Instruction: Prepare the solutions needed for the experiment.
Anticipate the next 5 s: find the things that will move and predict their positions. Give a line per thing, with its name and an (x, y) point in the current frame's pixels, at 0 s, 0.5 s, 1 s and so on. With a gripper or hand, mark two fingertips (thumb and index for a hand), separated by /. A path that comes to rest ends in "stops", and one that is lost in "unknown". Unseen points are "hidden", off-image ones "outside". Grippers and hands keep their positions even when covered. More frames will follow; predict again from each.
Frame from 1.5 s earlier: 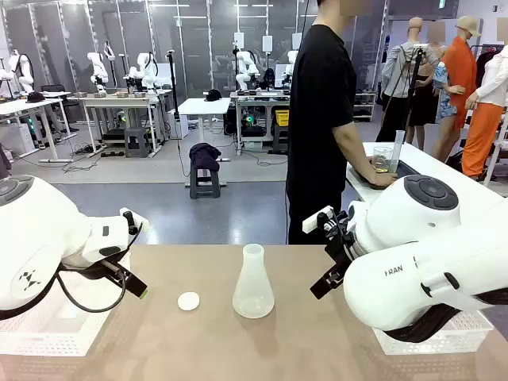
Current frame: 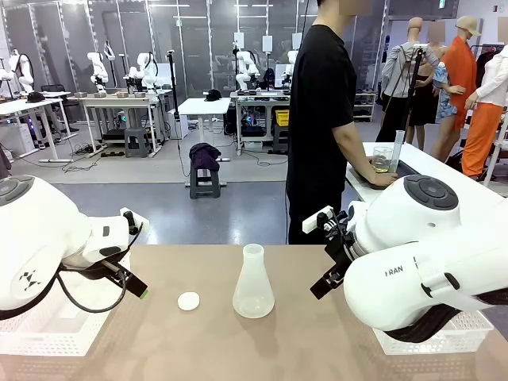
plastic graduated cylinder: (396, 156) (396, 156) (396, 156) (396, 156) (396, 156) hidden hidden hidden (395, 150) (383, 149) (338, 156)
clear measuring cup with handle: (382, 160) (382, 160) (382, 160) (382, 160) hidden hidden hidden hidden hidden (379, 153) (359, 158)
hand on the left: (397, 175)/(396, 181) (397, 175)/(396, 181) (397, 175)/(396, 181) (397, 175)/(395, 181) (396, 175)/(395, 181) (396, 175)/(395, 181) (396, 175)/(395, 181) (394, 172)/(392, 179) (392, 168)/(389, 176) (379, 165)/(377, 174) (337, 172)/(333, 180)
hand on the right: (368, 160)/(375, 164) (368, 160)/(375, 164) (368, 160)/(375, 164) (368, 160)/(375, 164) outside outside outside outside outside (367, 156)/(384, 160) (352, 158)/(367, 162)
robot's left gripper: (142, 295)/(117, 277) (142, 295)/(117, 277) (142, 295)/(117, 277) (140, 280)/(114, 263) (128, 242)/(99, 226) (121, 232)/(92, 215) (121, 232)/(92, 215) (139, 241)/(114, 247) (101, 211)/(101, 255) (84, 185)/(97, 233) (82, 190)/(102, 236)
robot's right gripper: (343, 273)/(316, 293) (343, 273)/(316, 293) (343, 273)/(316, 293) (347, 260)/(320, 280) (358, 210)/(325, 232) (368, 203)/(333, 227) (366, 203)/(332, 227) (333, 234)/(294, 240) (300, 236)/(273, 204) (298, 233)/(277, 194) (298, 233)/(277, 194)

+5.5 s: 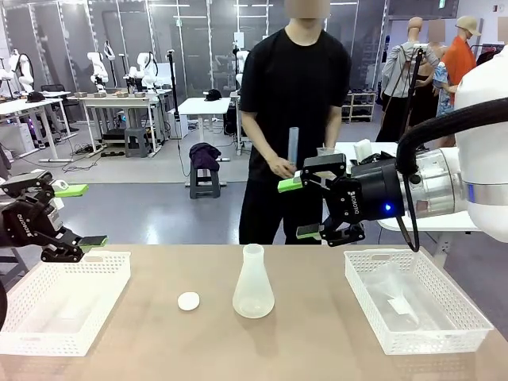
plastic graduated cylinder: (292, 158) (263, 164) (234, 170) (214, 176) (206, 182) (192, 190) (184, 196) (179, 201) (178, 206) (184, 208) (194, 210)
clear measuring cup with handle: (328, 162) (304, 168) (281, 174) (266, 182) (265, 191) (262, 195) (258, 198) (257, 200) (258, 202) (263, 206) (268, 212)
hand on the left: (296, 167)/(293, 177) (269, 175)/(265, 185) (241, 182)/(236, 193) (222, 190)/(216, 201) (215, 198)/(209, 209) (202, 206)/(197, 218) (196, 212)/(190, 225) (192, 216)/(186, 230) (192, 220)/(186, 234) (198, 221)/(192, 237) (207, 221)/(200, 237)
hand on the right: (321, 162)/(335, 169) (300, 166)/(311, 176) (279, 171)/(287, 183) (266, 178)/(274, 190) (265, 187)/(275, 200) (260, 190)/(272, 204) (257, 193)/(269, 207) (256, 195)/(268, 209) (256, 197)/(269, 211) (259, 199)/(275, 214) (262, 200)/(281, 218)
robot's right gripper: (296, 232)/(280, 190) (298, 233)/(279, 192) (298, 231)/(279, 190) (307, 230)/(285, 193) (357, 224)/(329, 215) (374, 222)/(347, 221) (372, 222)/(345, 220) (400, 214)/(389, 229) (385, 223)/(391, 242) (386, 225)/(393, 244) (379, 230)/(390, 250)

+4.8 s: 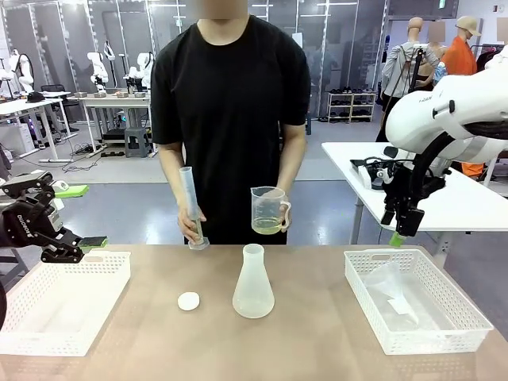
clear plastic funnel: (389, 287) (389, 287) (389, 287) (389, 287) (389, 287) (389, 287) (389, 287) (388, 282) (386, 263) (385, 234) (384, 222)
clear measuring cup with handle: (268, 210) (267, 214) (264, 217) (261, 219) stops
hand on the left: (205, 219)/(198, 238) (210, 224)/(201, 236) (210, 228)/(202, 235) stops
hand on the right: (263, 199)/(282, 217) (260, 201)/(280, 219) (257, 203)/(278, 221) (252, 205)/(275, 223) stops
robot's right gripper: (385, 225)/(393, 245) (381, 242)/(397, 260) (380, 254)/(398, 270) (380, 263)/(399, 276) (380, 267)/(399, 277) (385, 273)/(397, 279) (390, 277)/(392, 278) (393, 277)/(394, 278) (389, 258)/(390, 259) (390, 231)/(390, 233) (389, 220)/(390, 222)

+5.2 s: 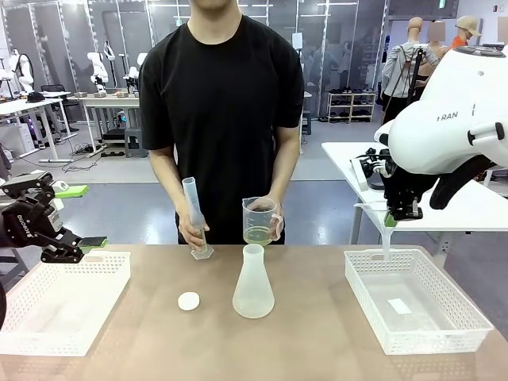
clear plastic funnel: (383, 222) (383, 221) (357, 208) (303, 183) (257, 177) (247, 183) (249, 189) (251, 202) (252, 214) (251, 222) (248, 228)
robot's right gripper: (388, 222)/(389, 224) (389, 221)/(389, 222) (382, 218)/(382, 220) (309, 183)/(310, 185) (257, 182)/(258, 184) (257, 190)/(258, 192) (258, 191)/(259, 193) (262, 207)/(263, 210) (262, 218)/(263, 220) (259, 226)/(260, 229) (255, 228)/(260, 238)

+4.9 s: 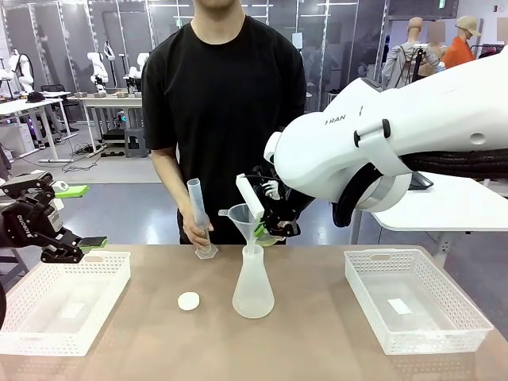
clear plastic funnel: (248, 226) (249, 234) (251, 241) stops
plastic graduated cylinder: (200, 219) (199, 219) (199, 218) (198, 219) (198, 219) (198, 220) (192, 219) (185, 216) (187, 212) stops
clear measuring cup with handle: (264, 221) (265, 221) (265, 221) (265, 221) (265, 221) (265, 221) (277, 209) (292, 199) (294, 202) (292, 205) (293, 206)
hand on the left: (213, 229)/(205, 236) (212, 229)/(204, 235) (211, 229)/(203, 235) (211, 229)/(202, 235) (211, 229)/(202, 236) (210, 230)/(202, 237) (201, 227)/(194, 234) (189, 211)/(182, 230) (191, 204)/(180, 226) (195, 205)/(181, 223) (197, 205)/(181, 222)
hand on the right: (255, 207)/(277, 225) (255, 207)/(277, 225) (256, 206)/(278, 225) (256, 206)/(278, 225) (256, 206)/(278, 225) (256, 207)/(278, 225) (264, 197)/(291, 212) (277, 189)/(307, 191) (283, 187)/(301, 185) (280, 190)/(291, 190) (279, 190)/(288, 192)
robot's right gripper: (256, 229)/(259, 235) (255, 226)/(262, 239) (260, 222)/(266, 236) (263, 221)/(269, 234) (262, 221)/(269, 235) (262, 221)/(269, 235) (320, 211)/(325, 224) (385, 241)/(385, 251) (372, 246)/(365, 249) (374, 248)/(367, 252) (375, 252)/(364, 242)

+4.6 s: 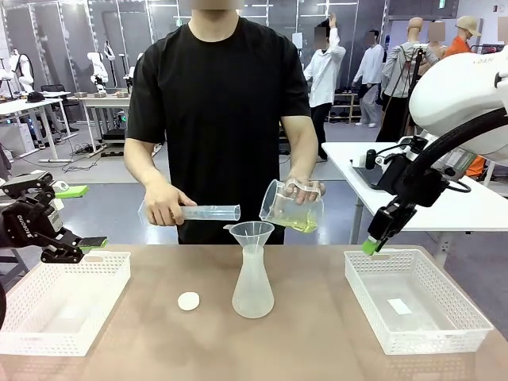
plastic graduated cylinder: (190, 213) (190, 212) (190, 212) (190, 212) (190, 210) (190, 209) (192, 205) (195, 199) (198, 192) stops
clear measuring cup with handle: (292, 206) (293, 206) (293, 207) (293, 207) (292, 206) (290, 205) (286, 203) (279, 201) (275, 201) (275, 200) (284, 195)
hand on the left: (196, 205)/(182, 223) (197, 204)/(181, 222) (197, 204)/(180, 221) (198, 204)/(180, 220) (198, 202)/(180, 219) (199, 201)/(180, 217) (201, 198)/(181, 213) (206, 193)/(184, 206) (210, 188)/(186, 197) (210, 187)/(185, 197) (205, 186)/(187, 200)
hand on the right: (279, 190)/(289, 191) (279, 190)/(287, 192) (279, 190)/(286, 193) (278, 190)/(283, 193) (277, 188)/(280, 191) (275, 186)/(276, 190) (272, 183)/(268, 189) (267, 182)/(257, 188) (263, 182)/(249, 189) (263, 182)/(251, 187) (269, 177)/(275, 178)
robot's right gripper: (373, 251)/(365, 252) (372, 245)/(362, 233) (355, 233)/(350, 217) (350, 244)/(342, 213) (353, 246)/(344, 210) (358, 249)/(348, 206) stops

